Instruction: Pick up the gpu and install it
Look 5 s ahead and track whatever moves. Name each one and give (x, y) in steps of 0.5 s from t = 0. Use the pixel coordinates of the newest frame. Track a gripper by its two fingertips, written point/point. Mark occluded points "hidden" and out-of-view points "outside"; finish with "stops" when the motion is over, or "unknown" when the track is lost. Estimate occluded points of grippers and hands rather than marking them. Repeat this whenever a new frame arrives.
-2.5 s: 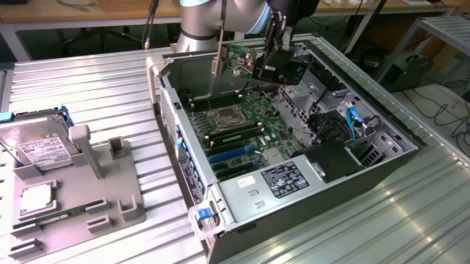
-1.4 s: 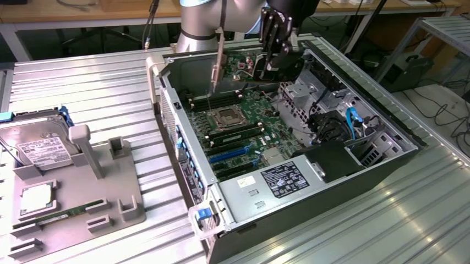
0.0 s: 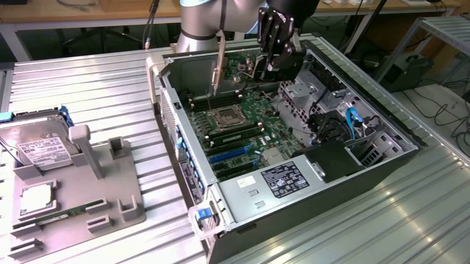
green graphics card with black cooler: (260, 67) (260, 68) (260, 71) (259, 75) (258, 78) (256, 82) (254, 86) (251, 90) (248, 95) (245, 100) (242, 104)
gripper: (263, 71)/(267, 78) (262, 72)/(266, 79) (262, 74)/(266, 80) (261, 76)/(266, 83) (260, 79)/(265, 85) (259, 83)/(263, 89) (257, 87)/(262, 93) (256, 91)/(260, 97) (253, 95)/(257, 101) (249, 99)/(253, 105) (247, 103)/(251, 110)

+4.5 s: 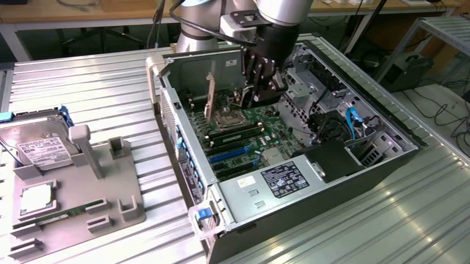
green graphics card with black cooler: (245, 100) (242, 104) (240, 109) (240, 113) (239, 116) (237, 121) (236, 125) (235, 130) (233, 133) (232, 137) (231, 139)
gripper: (249, 99)/(253, 105) (247, 103)/(251, 110) (245, 107)/(249, 113) (246, 113)/(250, 120) (244, 116)/(248, 123) (242, 120)/(245, 126) (241, 124)/(245, 130) (241, 128)/(244, 135) (239, 131)/(242, 138) (237, 134)/(240, 141) (237, 137)/(240, 144)

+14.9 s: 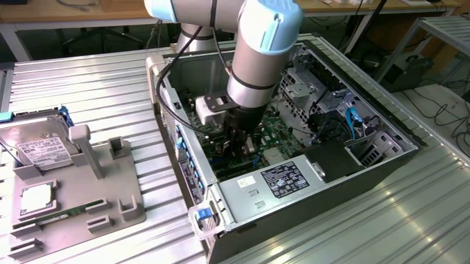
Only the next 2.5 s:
gripper: (229, 151)/(232, 157) (229, 148)/(233, 157) (231, 142)/(235, 151) (232, 135)/(237, 144) (234, 131)/(238, 140) (235, 135)/(236, 136)

